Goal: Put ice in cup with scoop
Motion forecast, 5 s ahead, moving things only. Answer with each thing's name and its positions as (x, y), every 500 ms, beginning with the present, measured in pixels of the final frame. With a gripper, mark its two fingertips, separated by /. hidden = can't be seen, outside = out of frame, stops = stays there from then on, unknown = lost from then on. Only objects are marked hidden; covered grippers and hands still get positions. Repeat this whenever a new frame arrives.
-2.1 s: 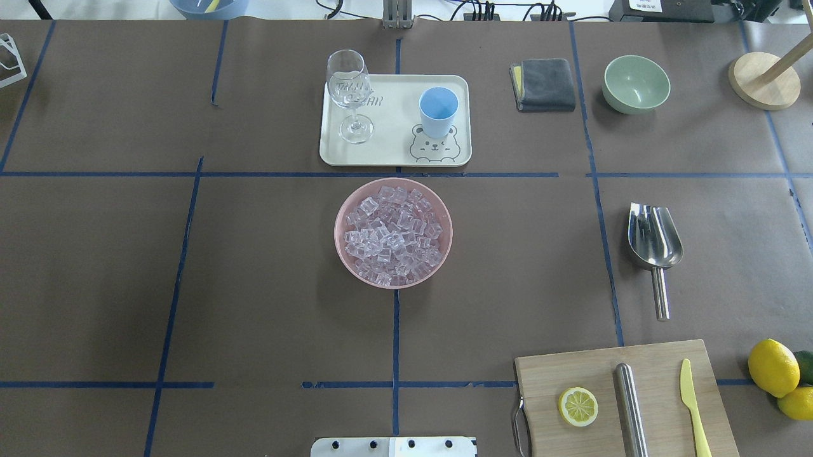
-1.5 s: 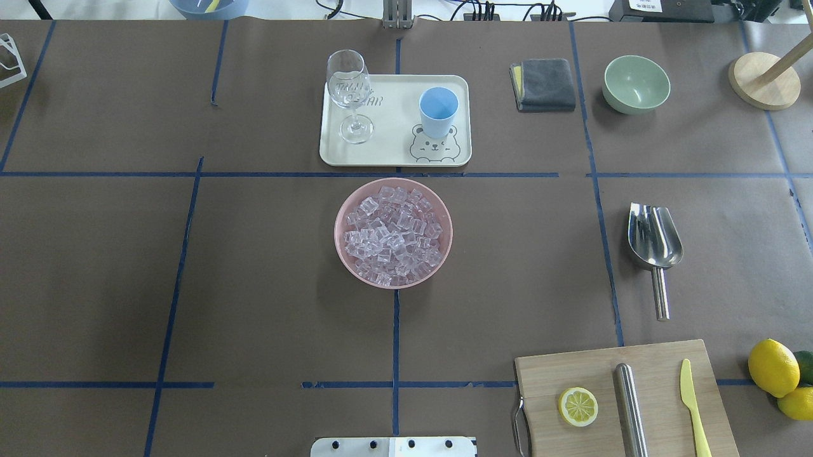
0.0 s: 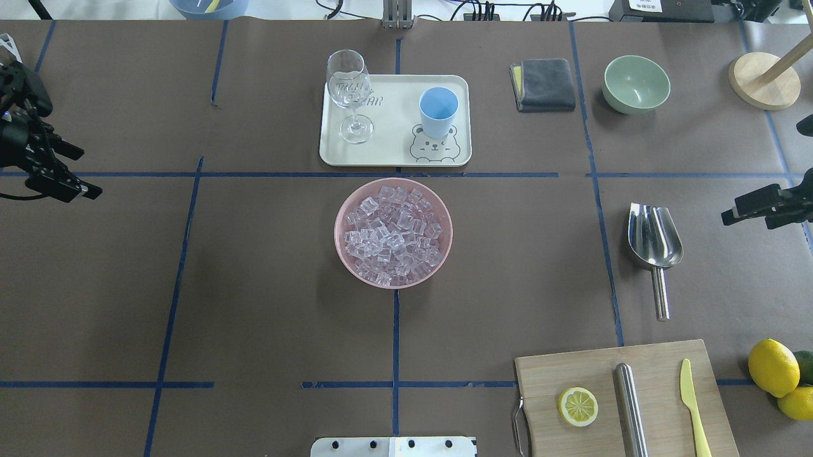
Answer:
metal ice scoop: (656, 248) (656, 248) (656, 248) (656, 248) (652, 248) (646, 242) (630, 221) (554, 213) (483, 203) (451, 217) (454, 240)
robot's left gripper: (86, 161)/(100, 196) (175, 190)/(176, 233) (217, 190)/(216, 234) (219, 190)/(218, 234) (219, 191)/(219, 234) (231, 196)/(230, 239) (278, 222)/(277, 266) (297, 234)/(296, 279) (297, 235)/(296, 279) (298, 235)/(297, 279) (303, 232)/(301, 277)
robot's right gripper: (722, 222)/(763, 226) (674, 265)/(719, 271) (642, 287)/(687, 292) (630, 300)/(673, 303) (641, 306)/(663, 306) (658, 305)/(668, 303) (653, 285)/(663, 282) (580, 281)/(589, 275) (516, 269)/(526, 262) (497, 273)/(506, 264) (513, 276)/(521, 265)

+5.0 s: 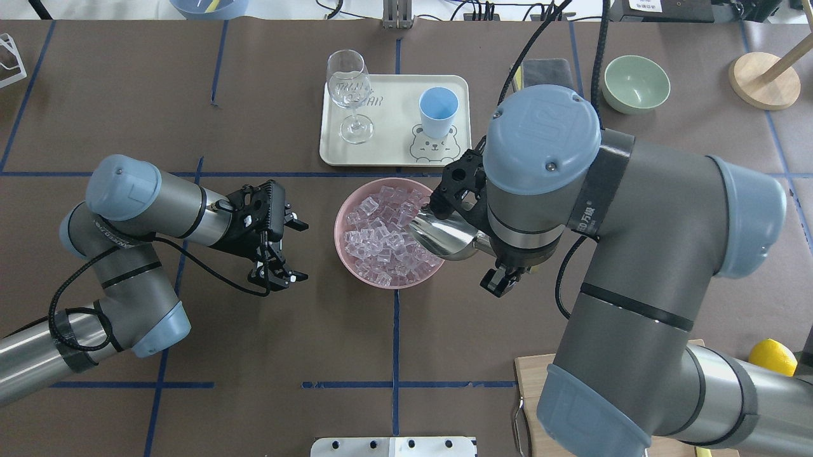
metal ice scoop: (453, 240) (457, 243) hidden hidden hidden hidden hidden (431, 254) (427, 250) (425, 247) (421, 243)
robot's right gripper: (512, 276)/(520, 265) (519, 267)/(525, 255) (507, 256)/(512, 243) (501, 249)/(505, 235) (505, 250)/(509, 236) (497, 266)/(500, 253) (493, 269)/(497, 256) (505, 277)/(508, 265) (503, 284)/(506, 273) (501, 285)/(505, 274) (494, 285)/(499, 274)

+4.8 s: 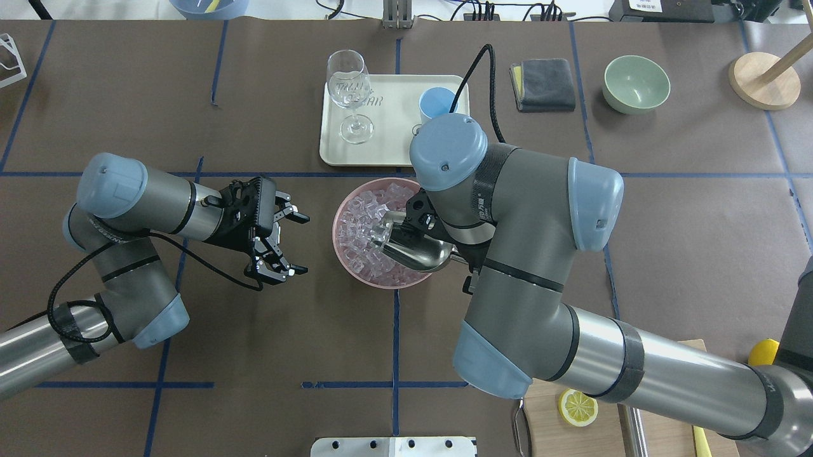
metal ice scoop: (423, 245) (419, 241) (416, 237) (413, 232) (410, 227) (407, 221) (426, 184) (442, 156) (452, 137) (461, 119) hidden
robot's left gripper: (304, 225)/(302, 271) (302, 223)/(299, 269) (297, 220)/(293, 266) (295, 216)/(291, 263) (294, 214)/(290, 261) (293, 212)/(289, 258) (291, 208)/(287, 254) (289, 204)/(285, 251) (288, 205)/(284, 251) stops
robot's right gripper: (496, 285)/(501, 274) (489, 287)/(494, 277) (480, 286)/(486, 276) (478, 286)/(484, 277) (472, 284)/(478, 274) (467, 283)/(473, 273) (472, 260)/(480, 251) (501, 217)/(511, 211) (501, 186)/(511, 181) (507, 185)/(517, 179) (516, 183)/(526, 176)

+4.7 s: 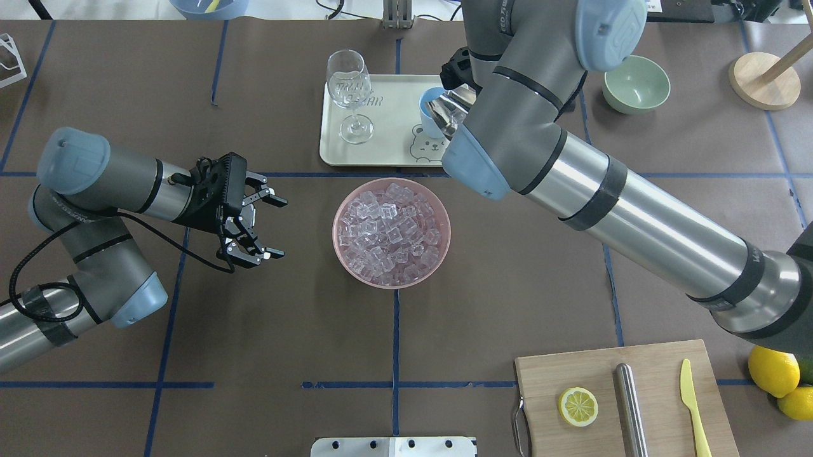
metal ice scoop: (465, 112) hidden hidden hidden hidden (582, 135) (625, 177) (641, 219) (644, 237) stops
robot's left gripper: (283, 209)/(279, 255) (283, 209)/(279, 255) (283, 209)/(280, 255) (283, 209)/(280, 255) (280, 203)/(277, 249) (255, 178)/(255, 224) (231, 165)/(232, 210) (221, 164)/(223, 209) (218, 167)/(219, 211) (210, 167)/(209, 212) (185, 151)/(186, 195)
robot's right gripper: (508, 184)/(519, 178) (517, 181)/(528, 174) (530, 169)/(541, 161) (539, 162)/(549, 154) (566, 177)/(577, 170) (605, 217)/(618, 215) (629, 251)/(641, 252) (642, 292)/(654, 292) (645, 307)/(656, 307) (641, 308)/(665, 308) (636, 297)/(687, 297)

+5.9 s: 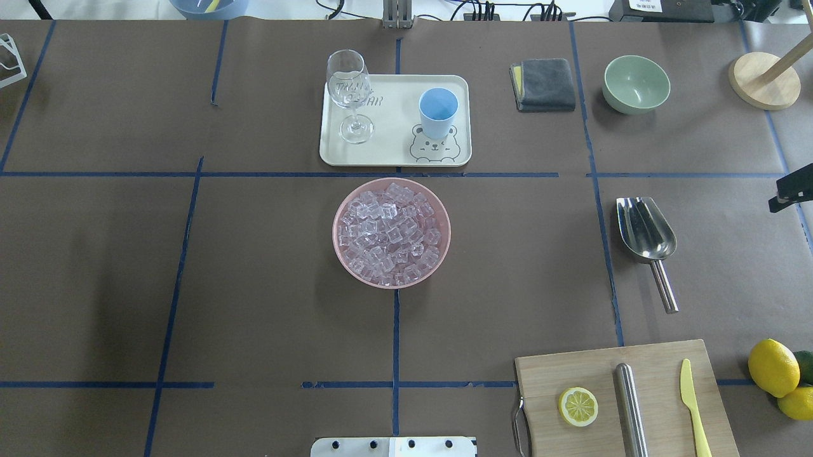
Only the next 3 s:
robot's right gripper: (770, 210)/outside outside outside outside outside outside outside

